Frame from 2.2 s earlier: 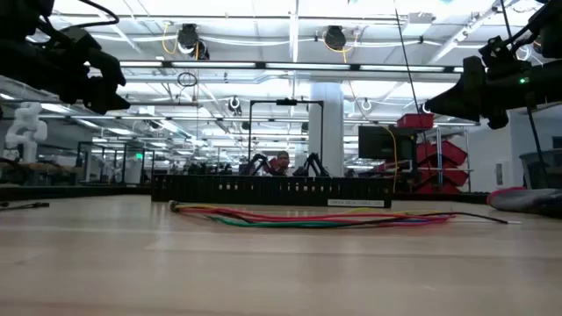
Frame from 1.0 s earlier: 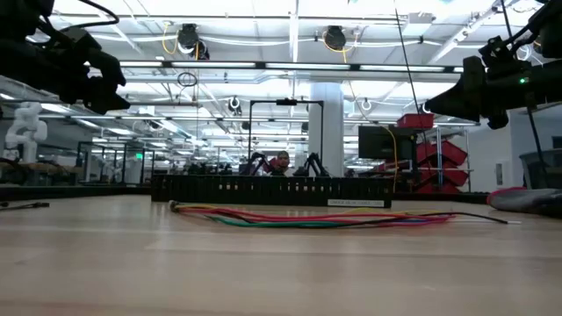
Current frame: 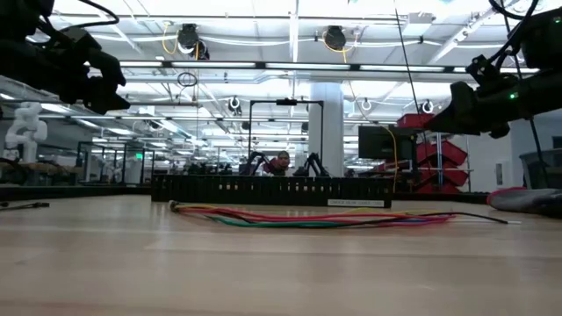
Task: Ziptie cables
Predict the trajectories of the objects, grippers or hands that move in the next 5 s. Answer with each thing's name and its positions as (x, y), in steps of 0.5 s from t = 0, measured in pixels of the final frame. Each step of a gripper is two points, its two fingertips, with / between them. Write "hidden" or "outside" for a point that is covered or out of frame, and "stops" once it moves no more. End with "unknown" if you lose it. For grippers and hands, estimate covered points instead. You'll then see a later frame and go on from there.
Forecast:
robot's left gripper: (118, 96)/(132, 104) (118, 96)/(132, 105) (118, 96)/(132, 105) (122, 94)/(132, 108) (124, 89)/(127, 110) (148, 64)/(156, 59) (142, 75)/(152, 58) (148, 92)/(161, 79) (167, 128)/(176, 118) (186, 143)/(194, 134) (214, 171)/(223, 171)
robot's right gripper: (423, 126)/(428, 128) (423, 126)/(428, 128) (422, 125)/(428, 127) (412, 85)/(413, 92) (405, 76)/(401, 87) (355, 75)/(356, 79) (291, 137)/(293, 141) (291, 122)/(293, 126) (291, 150)/(294, 153) (300, 166)/(301, 168) (300, 171)/(302, 174)

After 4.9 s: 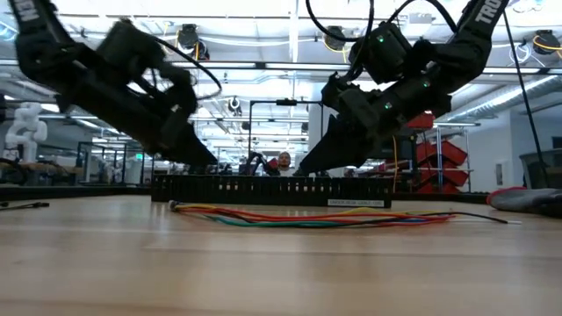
robot's left gripper: (209, 164)/(217, 163) (227, 185)/(236, 187) (219, 184)/(227, 187) (230, 134)/(237, 134) (220, 139)/(226, 138) (217, 157)/(222, 152) (222, 200)/(230, 203) (251, 154)/(256, 151) (217, 140)/(210, 133) (200, 119)/(197, 114) (71, 164)/(79, 169)
robot's right gripper: (299, 166)/(301, 170) (305, 192)/(308, 194) (314, 193)/(318, 193) (305, 186)/(305, 186) (300, 179)/(300, 179) (277, 150)/(277, 150) (307, 195)/(307, 195) (301, 183)/(301, 183) (314, 134)/(309, 142) (272, 107)/(277, 118) (254, 121)/(260, 129)

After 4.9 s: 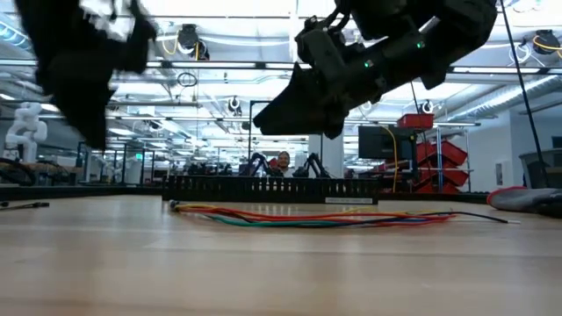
black zip tie: (22, 206) (22, 206) (22, 206) (22, 207) (29, 206) (42, 193) (63, 146) (88, 123) (104, 124) (105, 160) (105, 197)
robot's left gripper: (92, 151)/(99, 154) (28, 189)/(41, 193) (20, 198)/(33, 205) (27, 203)/(36, 209) (44, 207)/(44, 207) (72, 188)/(72, 188) (128, 127)/(128, 127) (148, 93)/(148, 93) (193, 42)/(193, 42) (229, 104)/(229, 104) (216, 150)/(219, 149)
robot's right gripper: (254, 121)/(260, 130) (260, 134)/(266, 139) (264, 140)/(269, 143) (264, 140)/(269, 143) (264, 140)/(269, 143) (267, 144)/(272, 147) (268, 147)/(273, 149) (269, 148)/(274, 149) (271, 152)/(276, 154) (287, 169)/(288, 168) (284, 154)/(283, 152)

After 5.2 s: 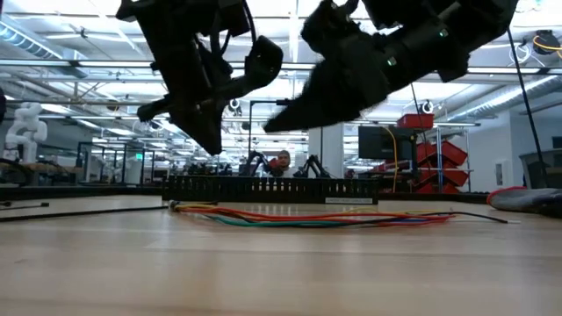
multicolored wire bundle: (325, 218) (328, 218) (331, 218) (359, 214) (404, 208) (421, 200) (368, 201) (304, 207) (309, 210) stops
black zip tie: (105, 212) (105, 212) (105, 212) (108, 212) (113, 212) (131, 216) (139, 216) stops
robot's left gripper: (214, 151)/(217, 151) (166, 127)/(167, 128) (115, 148)/(115, 150) (118, 203)/(118, 204) (136, 216)/(137, 217) (198, 203)/(200, 201) (187, 98)/(188, 95) (170, 105)/(171, 103) (166, 139)/(165, 139) (155, 192)/(154, 193) (136, 209)/(135, 210)
robot's right gripper: (261, 125)/(262, 127) (181, 171)/(197, 171) (185, 223)/(204, 219) (219, 224)/(219, 224) (292, 209)/(292, 209) (293, 181)/(293, 181) (200, 164)/(200, 164) (178, 177)/(183, 177) (239, 136)/(242, 139) (321, 207)/(320, 203) (342, 198)/(346, 200)

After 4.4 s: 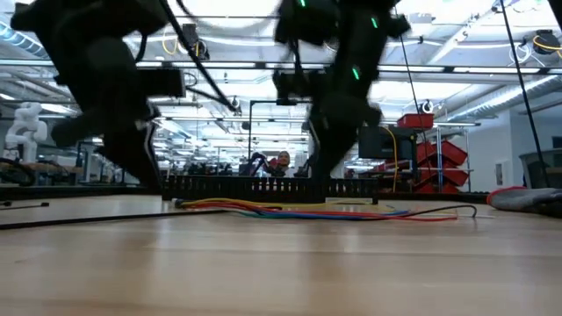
black zip tie: (139, 216) (139, 216) (149, 218) (186, 224) (193, 225) (193, 225) (192, 225) (178, 223) (123, 212) (152, 202) (168, 201)
robot's left gripper: (156, 187)/(155, 188) (143, 203)/(141, 204) (145, 233)/(145, 233) (211, 204)/(211, 203) (216, 156)/(217, 156) (242, 178)/(248, 176) (234, 200)/(241, 198) (239, 226)/(246, 225) (240, 226)/(241, 226) (266, 166)/(266, 166) (271, 147)/(271, 147)
robot's right gripper: (314, 188)/(313, 185) (332, 197)/(335, 198) (339, 185)/(344, 187) (334, 189)/(339, 190) (276, 161)/(282, 165) (292, 164)/(299, 164) (298, 168)/(305, 167) (297, 167)/(304, 166) (297, 167)/(304, 166) (298, 170)/(304, 169) (300, 166)/(307, 163)

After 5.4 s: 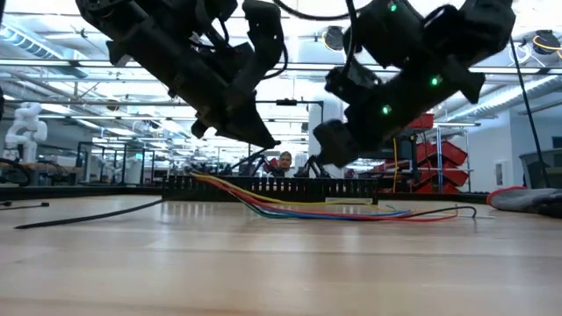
multicolored wire bundle: (315, 208) (315, 208) (297, 210) (293, 210) (290, 211) (293, 211) (300, 212) (306, 212) stops
black zip tie: (160, 201) (184, 191) (167, 211) (145, 216) (126, 221) (118, 221) (112, 216) (111, 217) (127, 216) (147, 215) (191, 205)
robot's left gripper: (273, 143)/(273, 143) (286, 120)/(286, 120) (256, 157)/(256, 157) (248, 159)/(248, 159) (235, 168)/(235, 168) (225, 184)/(225, 184) (220, 201)/(220, 201) (225, 196)/(225, 196) (225, 195)/(225, 195) (253, 161)/(253, 161) (272, 123)/(272, 123)
robot's right gripper: (317, 161)/(325, 156) (332, 150)/(334, 158) (275, 142)/(279, 139) (226, 182)/(230, 170) (178, 199)/(177, 178) (173, 217)/(170, 197) (102, 175)/(111, 162) (10, 76)/(35, 76) outside outside (210, 4)/(224, 8)

